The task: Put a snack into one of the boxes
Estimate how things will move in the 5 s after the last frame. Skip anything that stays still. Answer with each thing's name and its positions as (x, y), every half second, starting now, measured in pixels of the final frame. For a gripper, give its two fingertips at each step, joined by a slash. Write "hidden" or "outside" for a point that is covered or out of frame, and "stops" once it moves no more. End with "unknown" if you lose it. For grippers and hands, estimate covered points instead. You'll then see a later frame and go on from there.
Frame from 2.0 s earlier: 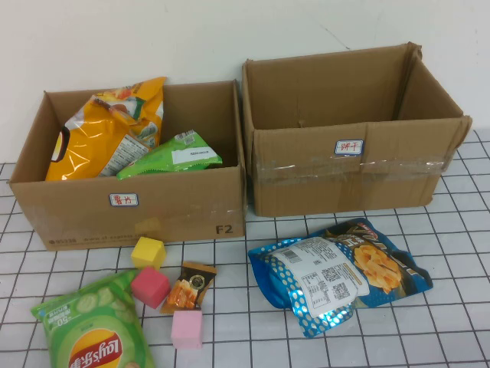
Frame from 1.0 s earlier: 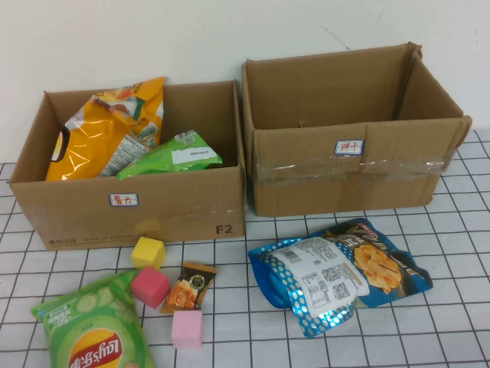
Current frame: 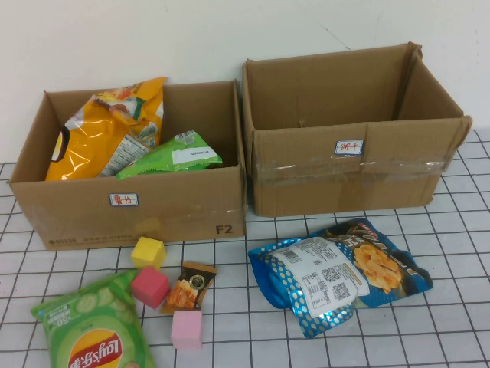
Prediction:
green Lay's chip bag: (97, 337) (97, 337) (97, 337) (97, 337) (98, 337) (99, 333) (98, 332) (95, 333) (104, 300) (124, 207) (123, 74)
small orange and black snack packet: (189, 288) (189, 288) (189, 288) (189, 288) (189, 288) (189, 288) (194, 288) (201, 288) (206, 287) stops
red cube: (150, 287) (150, 287) (150, 287) (150, 287) (150, 287) (150, 287) (158, 293) (171, 305) (176, 315) (170, 324) (170, 324)
pink cube: (187, 329) (187, 329) (187, 329) (187, 329) (187, 329) (187, 329) (191, 331) (199, 333) (203, 335) stops
robot's left gripper: outside outside (8, 356)/(8, 356) (24, 322)/(42, 314) (37, 314)/(67, 294) (42, 327)/(72, 308) (63, 315)/(65, 313) (76, 285)/(77, 284) (101, 248)/(102, 248) (97, 115)/(98, 113) outside

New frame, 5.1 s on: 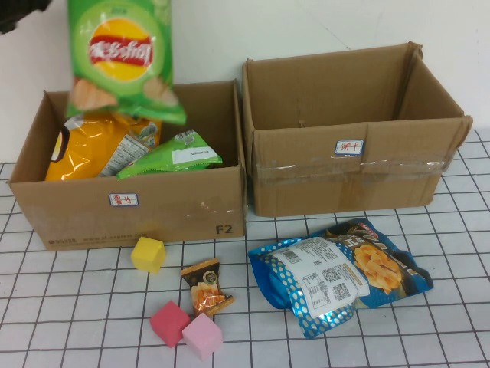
green Lay's chip bag: (122, 48) (162, 77) (182, 81) (188, 84) (201, 93) (205, 96) (205, 96) (205, 95) stops
robot's left gripper: outside (159, 12)/(161, 12) outside (162, 19)/(163, 19) (226, 99)/(226, 99) outside (127, 192)/(127, 192) (192, 255)/(195, 255) (184, 278)/(224, 271) (179, 291)/(220, 287) (190, 279)/(227, 282)

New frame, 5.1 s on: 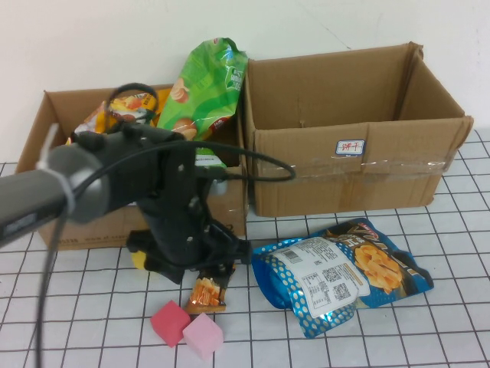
small orange and black snack packet: (211, 287) (211, 287) (208, 289) (205, 290) (200, 245) (233, 185) (307, 125) hidden hidden hidden hidden
robot's left gripper: (187, 275)/(224, 278) (183, 287)/(220, 285) (192, 278)/(227, 278) (197, 284)/(217, 285) (196, 268)/(210, 268) (227, 96)/(244, 95) (284, 52)/(323, 55) (258, 46)/(266, 49) (240, 4)/(240, 5) (158, 146)/(158, 147) (108, 241)/(108, 241)
robot's right gripper: outside outside outside outside outside outside outside outside outside outside/(427, 332) outside/(341, 340)

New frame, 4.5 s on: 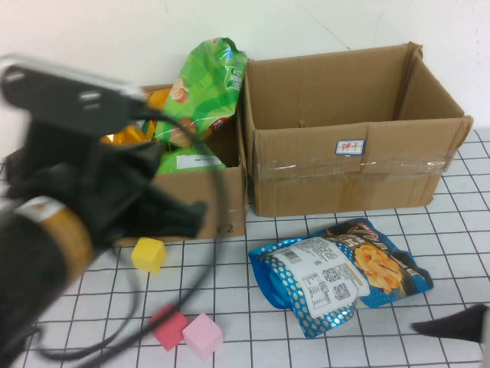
blue shrimp chip twin pack: (339, 273) (339, 273) (340, 274) (344, 277) (348, 281) (352, 283) (355, 284) (349, 285) (340, 287) (343, 290) (349, 294)
robot's left gripper: (149, 151)/(150, 151) (108, 244)/(108, 244) (110, 260)/(110, 260) (110, 261)/(110, 261) (113, 267)/(113, 267) (116, 273)/(116, 273) (121, 283)/(121, 283) (132, 289)/(132, 289) (116, 312)/(116, 312) (120, 309)/(120, 309) (121, 309)/(121, 309)
robot's right gripper: outside/(420, 332) outside/(342, 342) (338, 353)/(334, 309) (333, 342)/(330, 302) (359, 299)/(362, 285) (373, 250)/(381, 243) (337, 302)/(364, 288) (283, 289)/(286, 286) (275, 315)/(275, 315) (248, 258)/(248, 258) (338, 295)/(339, 294)

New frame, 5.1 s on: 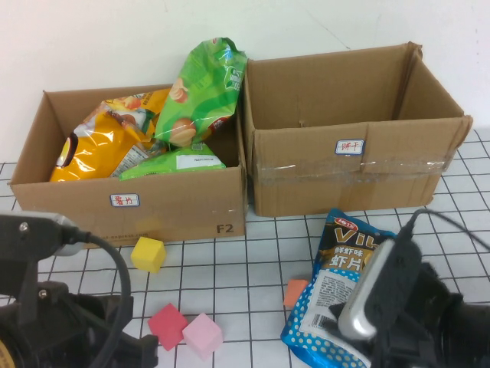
blue shrimp chip twin pack: (351, 294) (351, 294) (342, 284) (339, 272) (302, 232) (210, 121) (130, 90) (90, 77) (108, 94) (114, 100) (114, 100)
robot's left gripper: (124, 306)/(124, 306) (129, 303)/(129, 303) (129, 303)/(129, 303) (129, 303)/(129, 303) (101, 290)/(101, 290) outside outside outside outside outside outside
robot's right gripper: (327, 322)/(332, 313) outside/(338, 320) (315, 355)/(322, 311) (317, 322)/(318, 315) (296, 270)/(297, 264) (209, 162)/(211, 155) (103, 108)/(105, 103) (103, 105)/(106, 96) (78, 142)/(101, 90) (74, 86)/(79, 75) (129, 163)/(129, 162)

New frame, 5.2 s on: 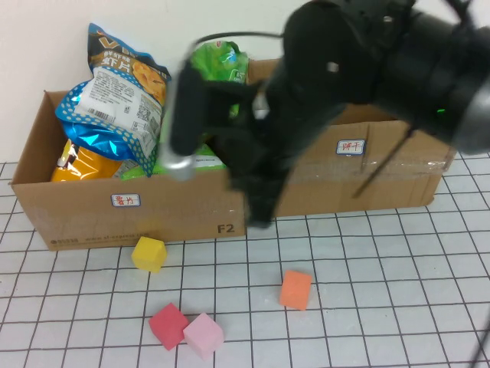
robot's left gripper: outside outside outside (5, 265)/(5, 265) (6, 265)/(6, 265) outside outside outside outside outside outside
robot's right gripper: (235, 184)/(235, 184) (394, 214)/(394, 213) outside outside outside stops

